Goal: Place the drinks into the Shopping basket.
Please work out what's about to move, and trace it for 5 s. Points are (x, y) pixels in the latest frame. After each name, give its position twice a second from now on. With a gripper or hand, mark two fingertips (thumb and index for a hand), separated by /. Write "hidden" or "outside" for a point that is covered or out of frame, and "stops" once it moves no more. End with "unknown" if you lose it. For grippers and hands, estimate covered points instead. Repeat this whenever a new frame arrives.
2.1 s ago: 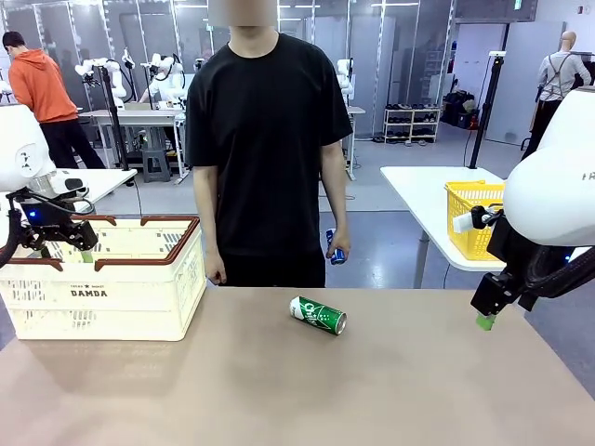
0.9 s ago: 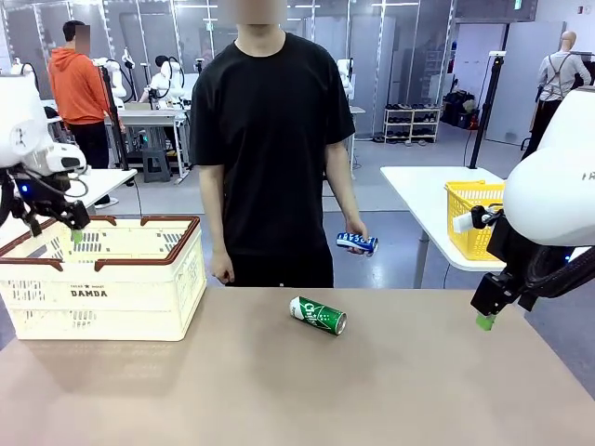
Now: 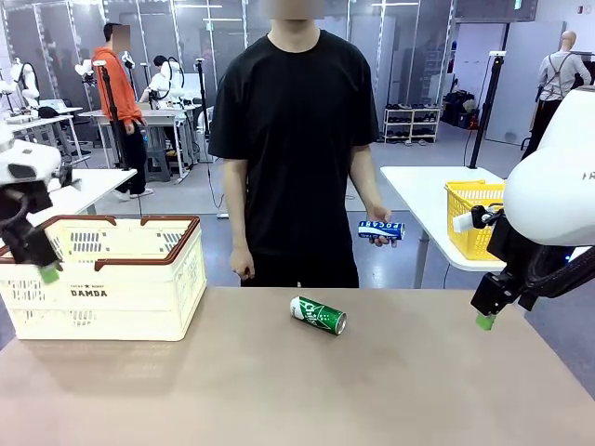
blue Pocari Sweat can: (381, 230) (389, 234) (396, 238) (396, 239) (393, 239) (393, 239) (395, 239) (399, 249) (407, 265) (414, 280) (417, 295)
hand on the left: (253, 276)/(245, 280) (264, 277)/(257, 281) (276, 279)/(268, 282) (276, 279)/(268, 283) (273, 280)/(265, 283) stops
hand on the right: (388, 222)/(394, 246) (396, 225)/(400, 249) (405, 229)/(406, 251) (404, 230)/(405, 252) (400, 230)/(403, 252) (400, 231)/(403, 252) (402, 231)/(405, 253) (403, 240)/(411, 259) (404, 254)/(419, 269) (405, 268)/(428, 279) (395, 266)/(416, 277)
robot's left gripper: (52, 281)/(28, 262) (19, 355)/(12, 326) (19, 355)/(12, 326) (19, 355)/(12, 326) (25, 351)/(22, 322) (125, 311)/(128, 280) (193, 302)/(195, 271) (191, 300)/(192, 269) (233, 288)/(240, 258) (286, 303)/(297, 277) (282, 303)/(295, 277)
robot's right gripper: (525, 310)/(485, 327) (525, 310)/(485, 327) (525, 310)/(485, 327) (518, 309)/(481, 327) (510, 299)/(476, 317) stops

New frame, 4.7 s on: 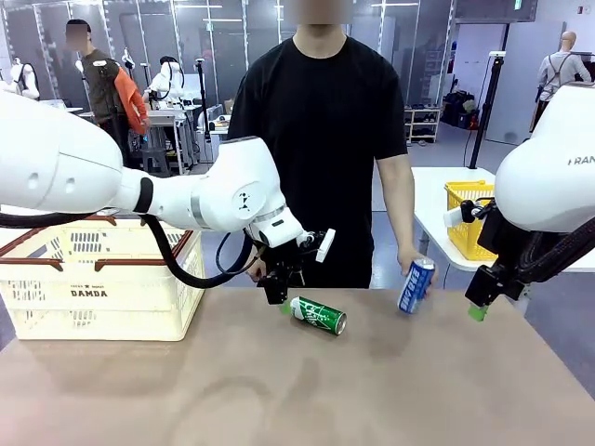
blue Pocari Sweat can: (416, 286) (417, 300) (417, 314) (417, 322) stops
blue Pocari Sweat can: hidden hidden hidden hidden hidden hidden hidden (425, 186) (388, 206) (351, 227) (321, 242)
hand on the left: (265, 279)/(258, 282) (272, 279)/(266, 282) (280, 279)/(273, 282) (296, 280)/(289, 284) (306, 281)/(299, 284) (294, 279)/(286, 283) (276, 279)/(269, 282) (259, 279)/(253, 282) (245, 279)/(238, 283) (230, 279)/(223, 283) (220, 280)/(213, 284)
hand on the right: (405, 273)/(431, 283) (389, 261)/(405, 272) (372, 249)/(378, 261) (378, 231)/(382, 241) (449, 204)/(460, 210) (489, 194)/(503, 198) (468, 187)/(482, 196) (429, 175)/(442, 192) (390, 200)/(401, 213) (351, 225)/(361, 233) (320, 244)/(330, 248)
robot's left gripper: (287, 306)/(299, 281) (267, 304)/(281, 278) (228, 329)/(245, 298) (228, 329)/(245, 298) (245, 316)/(264, 287) (287, 302)/(308, 278) (300, 309)/(321, 288) (298, 313)/(316, 293) (299, 317)/(317, 296) (299, 318)/(317, 298) (304, 321)/(321, 302)

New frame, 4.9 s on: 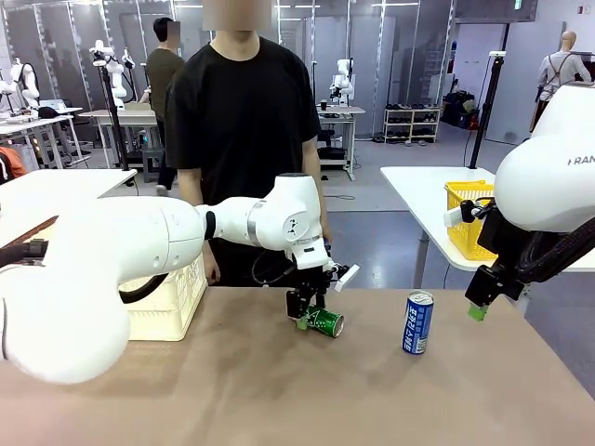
green drink can: (316, 319) (315, 319) (315, 320) (317, 313) (306, 272) (244, 220) (184, 215) (172, 220) (170, 218) (139, 211) (123, 226)
blue Pocari Sweat can: (321, 243) (321, 235) (334, 230) (355, 235) (377, 243) (390, 252) (387, 256) (377, 257) (367, 255) (362, 253) (359, 253)
hand on the left: (218, 280)/(211, 283) (226, 281)/(219, 285) (244, 282)/(236, 286) (262, 282)/(255, 286) (279, 282)/(271, 286) (282, 282)/(275, 285) (276, 276)/(268, 279) (263, 272)/(255, 275) (254, 272)/(246, 275) (248, 272)/(241, 276) (244, 272)/(237, 275)
hand on the right: (320, 245)/(329, 250) (323, 237)/(331, 241) (331, 234)/(345, 236) (350, 240)/(365, 242) (371, 248)/(387, 252) (383, 257)/(400, 260) (378, 261)/(396, 266) (367, 261)/(386, 268) (357, 259)/(376, 266) (352, 257)/(371, 264) (349, 257)/(368, 264)
robot's left gripper: (303, 321)/(321, 301) (304, 322)/(318, 307) (309, 318)/(314, 313) (308, 317)/(318, 305) (300, 275)/(311, 264) (243, 224)/(254, 214) (176, 222)/(188, 210) (169, 230)/(181, 217) (170, 229)/(182, 216) (131, 218)/(140, 207) (118, 233)/(128, 222)

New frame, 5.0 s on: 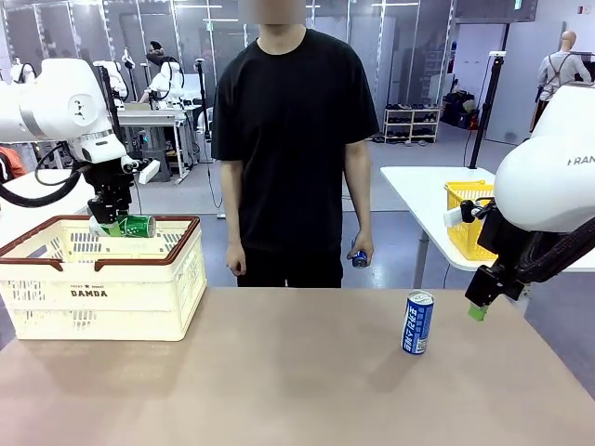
green drink can: (123, 226) (125, 233) (127, 240) (131, 256) (136, 277) (138, 287) (139, 291) stops
blue Pocari Sweat can: (359, 253) (358, 252) (358, 252) (360, 251) (362, 251) (361, 251) (361, 252) (361, 252) (357, 252) (350, 253) (343, 254)
hand on the right: (349, 257)/(368, 264) (348, 257)/(368, 263) (348, 257)/(367, 262) (349, 256)/(369, 262) (352, 256)/(371, 261) (351, 256)/(371, 262) (350, 256)/(370, 262) (350, 256)/(370, 262) (346, 257)/(366, 263) (339, 257)/(359, 264) (332, 257)/(352, 265)
robot's left gripper: (118, 233)/(128, 222) (121, 246)/(132, 236) (123, 250)/(133, 240) (127, 262)/(138, 252) (136, 281)/(146, 270) (135, 289)/(145, 277) (135, 297)/(145, 286) (136, 301)/(146, 290) (135, 302)/(148, 286) (133, 291)/(149, 273) (132, 287)/(148, 268)

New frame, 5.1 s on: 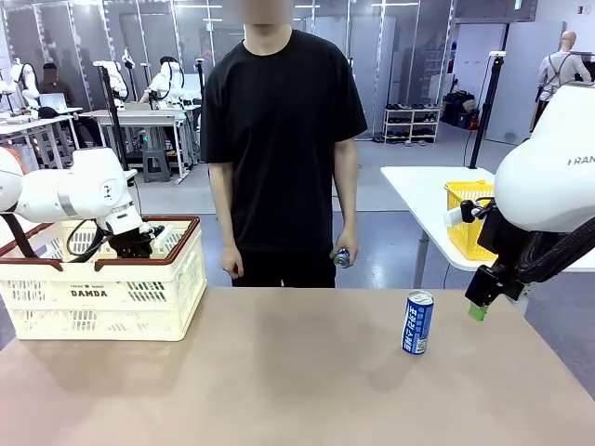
blue Pocari Sweat can: (342, 255) (329, 248) (310, 234) (298, 219) (276, 216) (264, 216) (257, 215) stops
hand on the left: (242, 274)/(234, 278) (255, 269)/(248, 275) (295, 231)/(297, 248) (294, 213)/(300, 223) (274, 215)/(277, 226) (261, 214)/(266, 226) (255, 212)/(258, 224) stops
hand on the right: (331, 257)/(351, 265) (318, 248)/(330, 261) (300, 220)/(309, 236) (292, 199)/(297, 222) (326, 250)/(331, 262) (330, 254)/(333, 260) (320, 252)/(320, 257) (317, 249)/(317, 254) (321, 248)/(321, 254) stops
robot's left gripper: (133, 288)/(149, 270) (133, 289)/(149, 270) (129, 269)/(146, 251) (112, 238)/(134, 219) (80, 258)/(109, 233) (59, 322)/(94, 290) (55, 342)/(93, 310) stops
robot's right gripper: (511, 299)/(477, 317) (511, 299)/(477, 317) (511, 299)/(477, 317) (511, 299)/(477, 317) (511, 299)/(477, 317) (511, 299)/(477, 317) (511, 299)/(477, 317) (506, 296)/(472, 313) (467, 276)/(438, 291) (453, 274)/(427, 290) (446, 282)/(421, 297)

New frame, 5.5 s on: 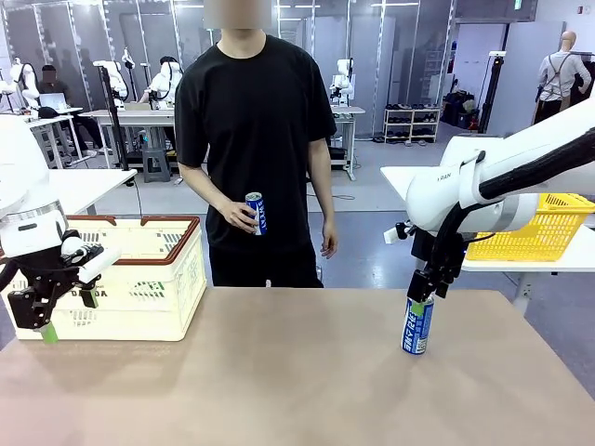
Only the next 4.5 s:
blue Pocari Sweat can: (417, 322) (417, 322) (417, 322) (418, 322) (420, 317) (387, 292) (341, 300) (316, 315) (310, 323) (309, 330)
robot's right gripper: (441, 296)/(417, 312) (434, 300)/(412, 316) (430, 304)/(412, 318) (427, 309)/(415, 319) (428, 307)/(416, 317) (401, 275)/(391, 289) (345, 280)/(337, 296) (317, 295)/(310, 312) (311, 310)/(305, 328) (312, 313)/(306, 330)

